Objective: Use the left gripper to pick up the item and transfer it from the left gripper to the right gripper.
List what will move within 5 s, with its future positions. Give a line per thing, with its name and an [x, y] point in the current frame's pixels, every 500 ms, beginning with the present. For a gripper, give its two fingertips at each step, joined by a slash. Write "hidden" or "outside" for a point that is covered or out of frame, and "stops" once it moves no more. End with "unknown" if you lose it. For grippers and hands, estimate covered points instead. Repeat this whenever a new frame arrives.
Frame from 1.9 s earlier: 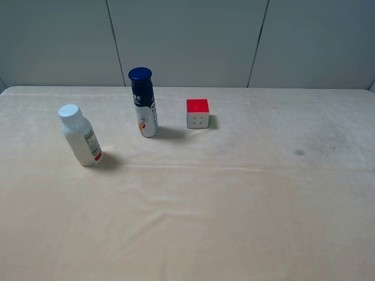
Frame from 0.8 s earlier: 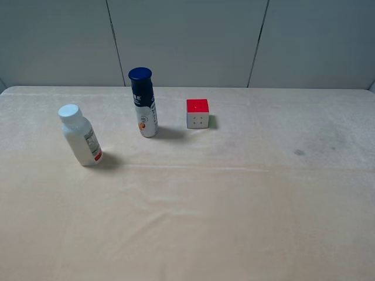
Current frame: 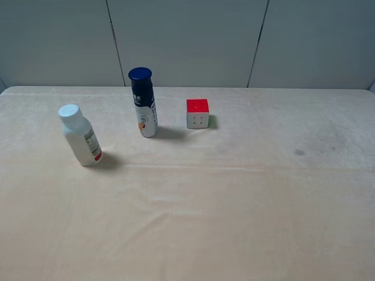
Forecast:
white plastic bottle: [81, 136] [81, 136] [81, 136] [81, 136] [81, 136] [81, 136] [81, 136] [81, 135] [72, 115] [105, 110] [137, 104]
left gripper: outside outside [0, 97]/[8, 94] [23, 107]/[72, 107] [39, 119]/[95, 121] [50, 128]/[101, 130] [60, 136]/[107, 138] [64, 134]/[94, 138] [52, 112]/[86, 115] [84, 108]/[117, 106] [115, 104]/[148, 97]

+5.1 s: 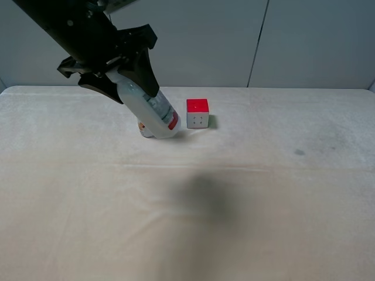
white plastic bottle: [145, 103] [174, 106] [210, 111] [222, 114] [222, 115] [222, 115] [222, 115] [222, 115] [227, 110] [229, 107] [232, 107]
left gripper: [123, 102]/[155, 95] [151, 106]/[183, 94] [187, 114]/[217, 97] [198, 117]/[228, 98] [198, 118]/[229, 99] [198, 118]/[229, 99] [198, 118]/[229, 99] [198, 118]/[229, 99] [204, 115]/[234, 94] [205, 110]/[236, 89] [199, 113]/[242, 84]
right gripper: outside outside outside outside [282, 135]/[313, 85] [239, 137]/[268, 93] [222, 144]/[250, 103] [215, 145]/[243, 105] [215, 145]/[241, 107] [221, 140]/[238, 114] [224, 140]/[241, 114]

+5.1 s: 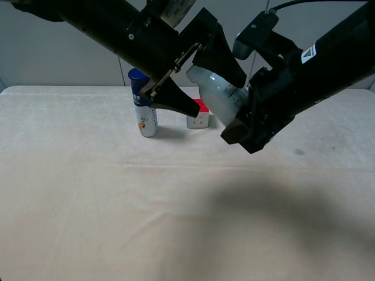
white plastic bottle: [232, 107] [232, 107] [232, 107] [231, 107] [231, 107] [231, 107] [232, 107] [249, 111] [293, 111] [302, 121] [291, 139]
right gripper: [224, 140]/[242, 114] [224, 141]/[242, 115] [224, 143]/[242, 117] [224, 144]/[243, 118] [224, 144]/[243, 118] [224, 144]/[243, 118] [224, 144]/[243, 118] [239, 146]/[261, 125] [276, 140]/[303, 126] [284, 146]/[312, 136] [276, 159]/[303, 150]

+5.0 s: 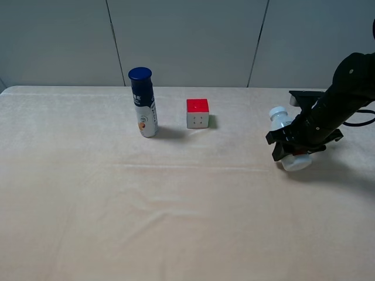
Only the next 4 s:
white plastic bottle: [290, 140] [289, 149] stops
right gripper: [275, 160]/[302, 152] [269, 160]/[308, 157] [280, 136]/[322, 135] outside outside outside outside outside outside

